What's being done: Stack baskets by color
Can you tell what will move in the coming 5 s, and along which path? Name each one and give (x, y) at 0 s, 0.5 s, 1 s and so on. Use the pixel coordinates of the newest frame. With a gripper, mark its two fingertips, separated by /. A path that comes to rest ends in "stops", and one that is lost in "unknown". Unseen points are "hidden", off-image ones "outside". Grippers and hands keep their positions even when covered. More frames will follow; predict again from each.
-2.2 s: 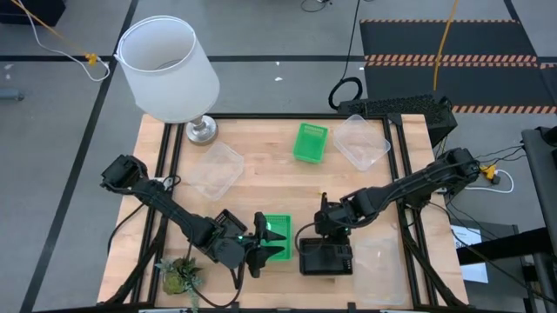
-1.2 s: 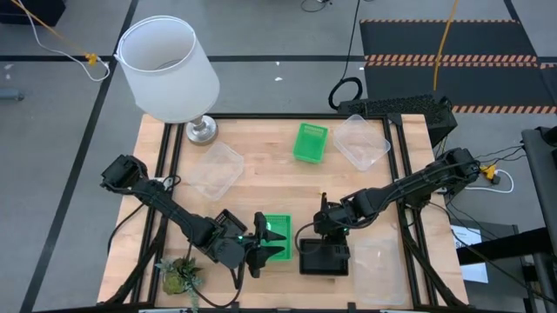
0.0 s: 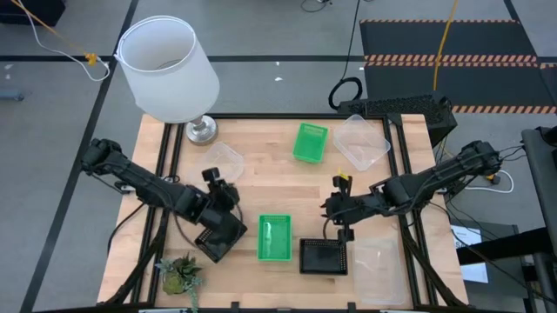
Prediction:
clear plastic basket: (215, 170) (215, 170) (215, 170) (215, 170) (217, 170) (232, 172) (258, 178) (280, 185) (292, 186) (294, 183) (297, 182)
robot's left gripper: (234, 184)/(237, 193) (235, 167)/(240, 173) (234, 163)/(243, 171) (234, 162)/(243, 170) (235, 169)/(240, 175) (245, 179)/(245, 179) (270, 207)/(269, 207) (278, 211)/(278, 211) (284, 206)/(283, 206) (285, 201)/(285, 201) (285, 200)/(285, 200)
robot's right gripper: (321, 214)/(321, 207) (322, 212)/(322, 205) (328, 214)/(327, 208) (327, 214)/(326, 208) (326, 215)/(325, 208) (323, 210)/(322, 204) (317, 202)/(317, 195) (302, 181)/(303, 173) (293, 158)/(293, 152) (291, 157)/(291, 144) (291, 156)/(290, 146)

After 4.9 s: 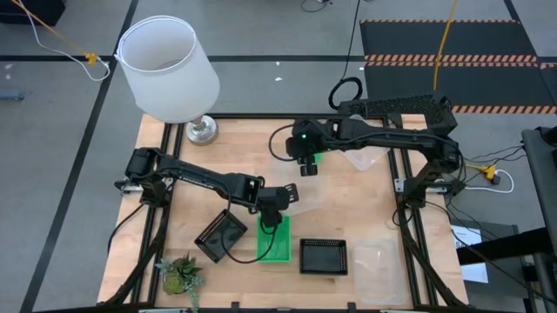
clear plastic basket: (296, 183) (299, 182) (319, 186) (340, 203) (362, 236) (376, 259) (383, 270) (382, 268) (386, 270) (384, 270) (381, 270)
robot's left gripper: (285, 200)/(285, 200) (289, 198)/(287, 198) (305, 189)/(297, 196) (299, 189)/(293, 201) (288, 189)/(285, 199) (284, 191)/(282, 199) (284, 191)/(282, 199) (284, 192)/(282, 200) (285, 191)/(282, 199) stops
robot's right gripper: (291, 155)/(291, 145) (294, 152)/(294, 152) (313, 149)/(313, 149) (344, 168)/(344, 168) (361, 199)/(361, 199) (375, 221)/(375, 221) (381, 232)/(381, 232) (378, 234)/(378, 234) stops

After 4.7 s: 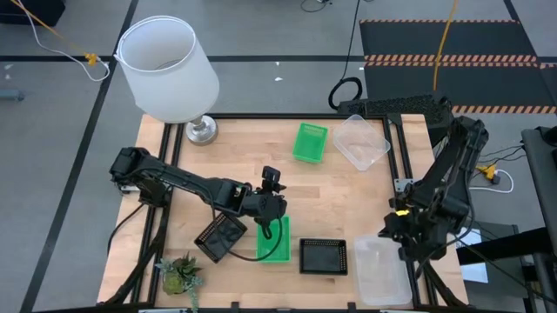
robot's left gripper: (286, 187)/(284, 195) (286, 187)/(284, 195) (286, 187)/(284, 195) (281, 184)/(279, 192) (265, 188)/(264, 196) (240, 221)/(241, 230) (219, 252)/(221, 262) (214, 259)/(213, 269) (218, 254)/(216, 263) (222, 249)/(224, 258) (228, 240)/(231, 249)
robot's right gripper: (379, 236)/(379, 236) (379, 238)/(379, 235) (374, 235)/(374, 230) (352, 196)/(354, 191) (332, 190)/(334, 185) (329, 194)/(330, 188) (329, 196)/(330, 191) stops

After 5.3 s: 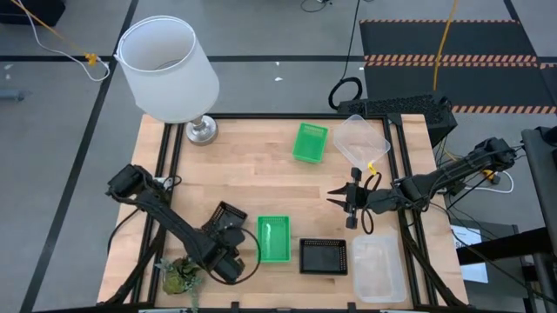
black perforated basket: (223, 227) (219, 217) (228, 212) (271, 216) (305, 232) (322, 247) (320, 252) stops
robot's left gripper: (229, 240)/(233, 247) (227, 244)/(227, 245) (216, 230)/(216, 231) (263, 224)/(263, 224) (301, 241)/(301, 241) (314, 269)/(314, 269) (313, 269)/(313, 270) (312, 264)/(312, 269) (312, 248)/(312, 258) (296, 201)/(296, 207) (276, 182)/(277, 188)
robot's right gripper: (327, 198)/(328, 192) (327, 198)/(328, 192) (327, 198)/(328, 193) (334, 198)/(334, 193) (345, 191)/(346, 186) (348, 188)/(349, 183) (348, 188)/(349, 183) (347, 188)/(349, 183) (347, 188)/(349, 183) (342, 184)/(344, 179) (317, 174)/(320, 169)

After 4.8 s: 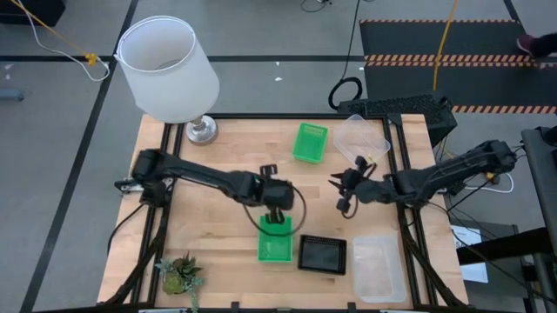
green perforated basket: (310, 143) (311, 142) (313, 141) (307, 144) (303, 149) (295, 158) (283, 170) (277, 177) (280, 177) (284, 192) (295, 196)
robot's left gripper: (283, 190)/(283, 195) (264, 180)/(265, 186) (261, 188)/(262, 193) (264, 190)/(264, 195) (272, 188)/(272, 194) (276, 182)/(278, 192) (280, 178)/(282, 196) (275, 185)/(276, 199) (271, 187)/(271, 196) (270, 192)/(270, 200) (269, 192)/(269, 194)
robot's right gripper: (330, 180)/(332, 175) (311, 167)/(314, 159) (309, 163)/(313, 155) (308, 162)/(309, 162) (306, 169)/(306, 168) (312, 176)/(312, 175) (295, 188)/(295, 188) (287, 193)/(287, 193) (287, 193)/(287, 193) (284, 196)/(284, 193) (288, 197)/(289, 195)

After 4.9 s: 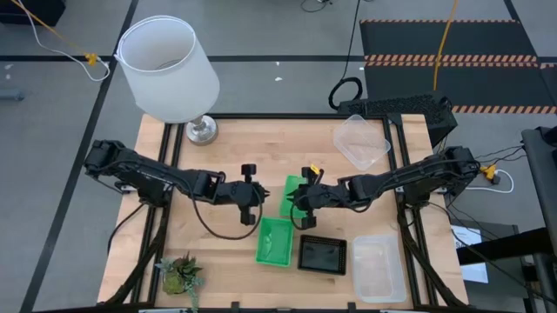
green perforated basket: (295, 197) (297, 196) (298, 196) (298, 196) (298, 187) (297, 182) (295, 185) (293, 189) (286, 203) (278, 237) (275, 250)
robot's left gripper: (269, 193)/(269, 195) (270, 191)/(270, 196) (272, 191)/(272, 196) (273, 190)/(273, 195) (274, 187)/(274, 191) (278, 196)/(277, 206) (288, 199)/(285, 207) (285, 205)/(284, 205) (280, 219)/(280, 220) (272, 262)/(272, 262) (272, 277)/(271, 278)
robot's right gripper: (286, 197)/(286, 194) (299, 214)/(299, 206) (304, 213)/(303, 202) (314, 209)/(309, 200) (311, 197)/(310, 197) (306, 193)/(306, 192) (306, 197)/(306, 197) (306, 198)/(305, 196) (306, 206)/(305, 193) (334, 195)/(336, 179) (337, 200)/(339, 184)

